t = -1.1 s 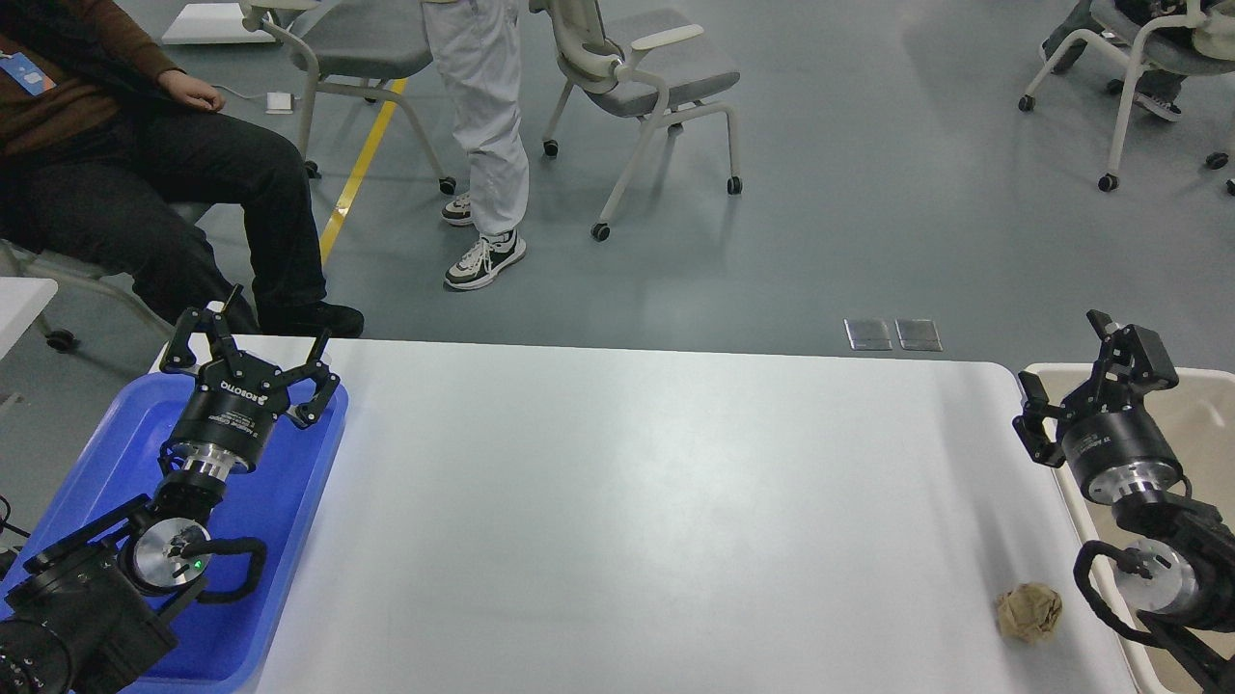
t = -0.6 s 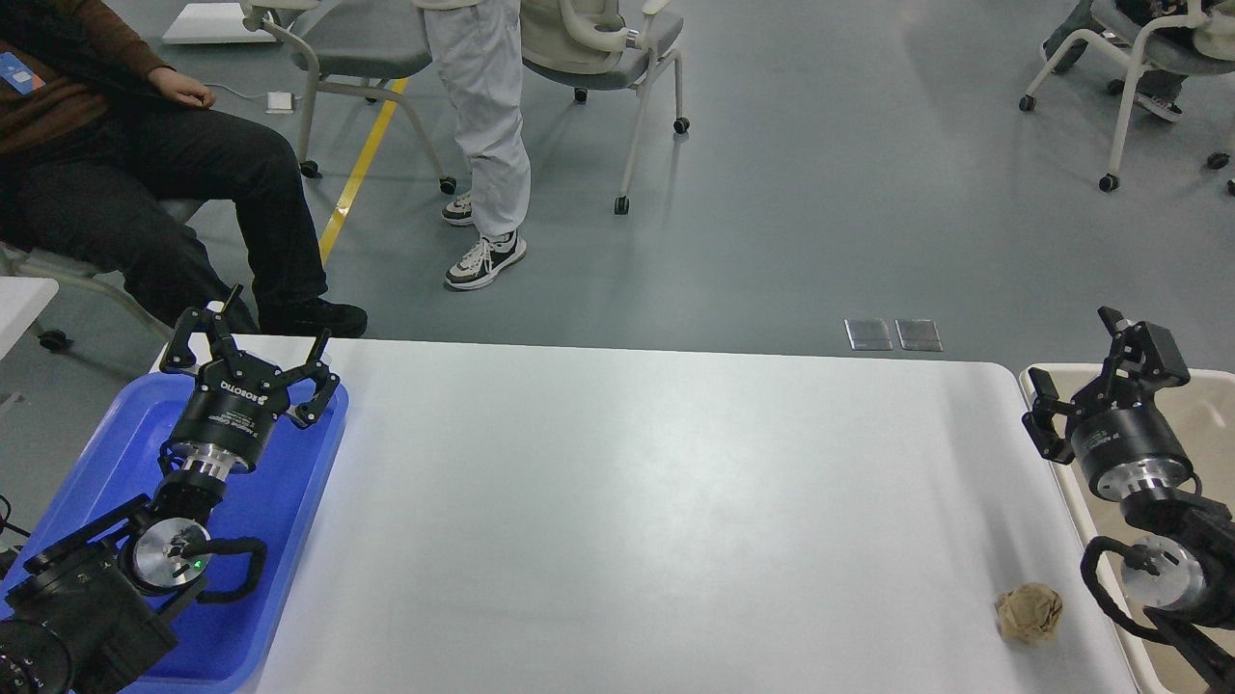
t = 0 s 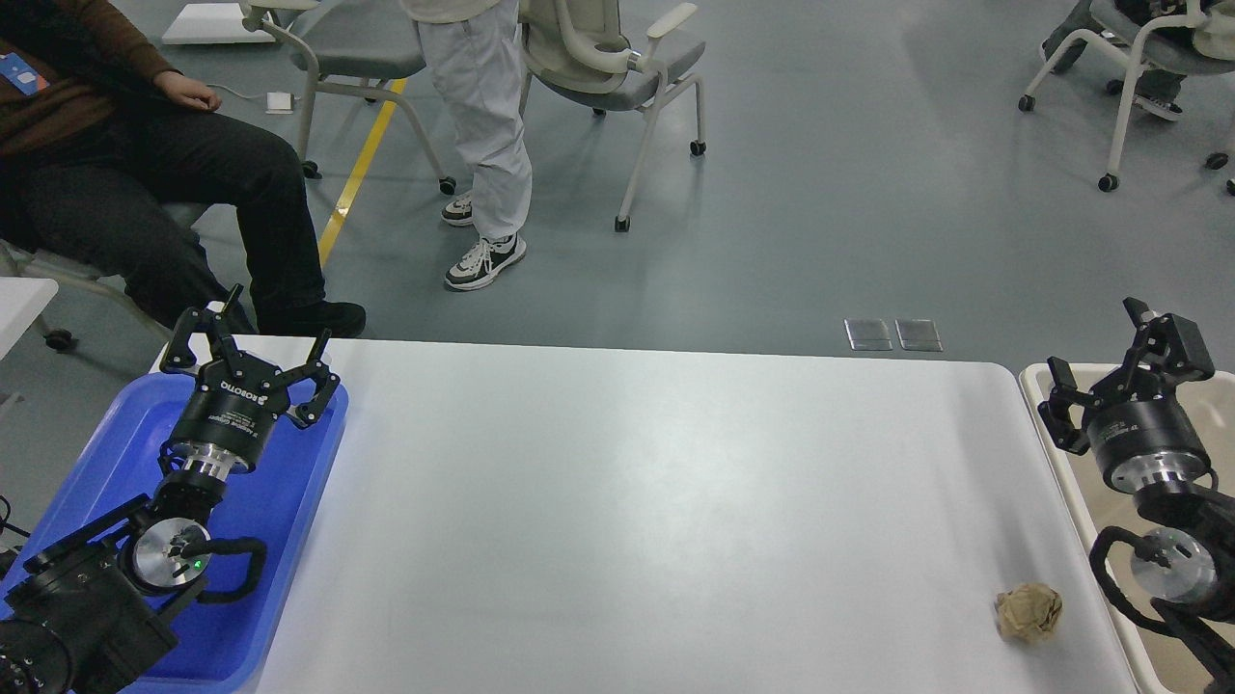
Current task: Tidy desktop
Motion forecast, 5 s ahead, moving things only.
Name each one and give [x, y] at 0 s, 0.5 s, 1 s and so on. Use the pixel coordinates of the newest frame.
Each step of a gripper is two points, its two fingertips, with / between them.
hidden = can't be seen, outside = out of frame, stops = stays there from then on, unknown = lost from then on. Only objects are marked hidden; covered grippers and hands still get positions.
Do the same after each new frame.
crumpled brown paper ball: [1029, 611] [1029, 611] [1029, 611] [1029, 611] [1029, 611] [1029, 611] [1029, 611] [1029, 611] [1027, 613] [1035, 618] [1008, 544]
robot's right gripper: [1149, 298]/[1076, 349] [1153, 299]/[1080, 350] [1166, 298]/[1101, 354] [1118, 321]/[1131, 379] [1111, 487]/[1182, 508] [1046, 563]/[1113, 559] [1004, 586]/[1068, 577] [979, 585]/[1041, 576] [973, 586]/[1022, 578] [1001, 583]/[1001, 583] [988, 553]/[988, 553]

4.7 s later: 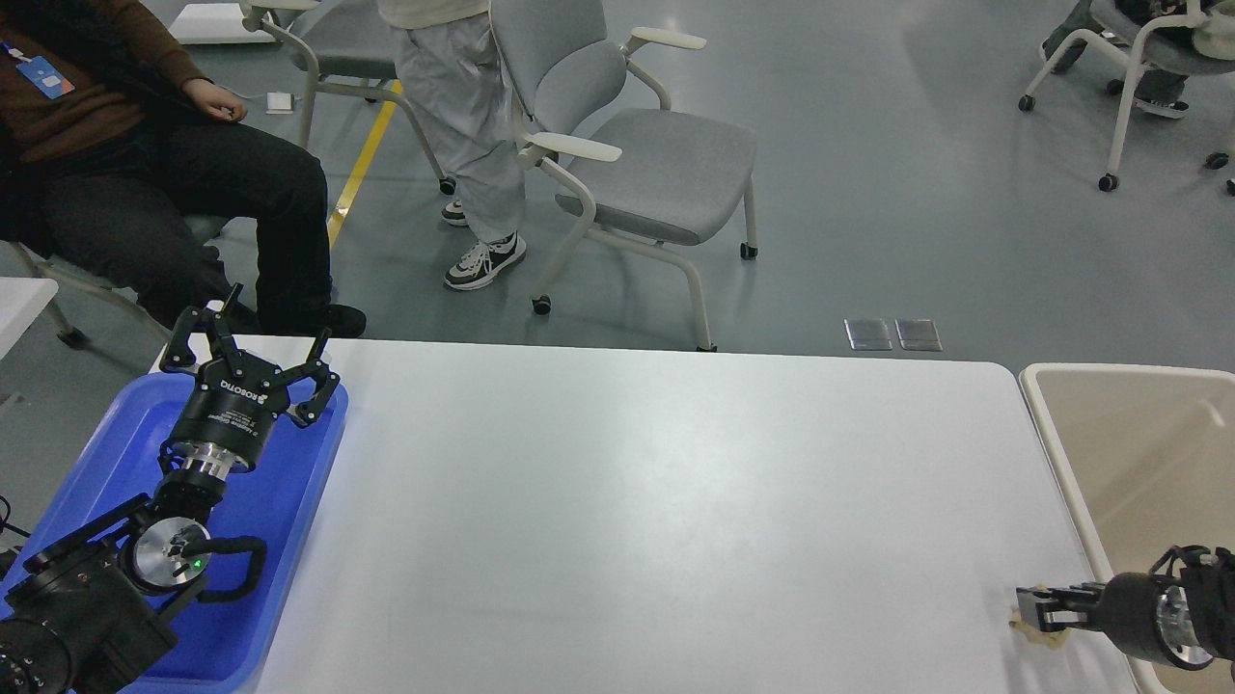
crumpled brown paper ball: [1040, 619] [985, 490] [931, 360] hidden hidden hidden [1216, 503] hidden hidden hidden hidden
robot's right gripper: [1002, 578]/[1002, 578] [965, 504]/[965, 504] [907, 301]/[907, 301] [1036, 101]/[1036, 101] outside outside outside [1218, 464]/outside [1207, 460]/outside [1229, 370]/[1233, 442] outside/[1221, 168]

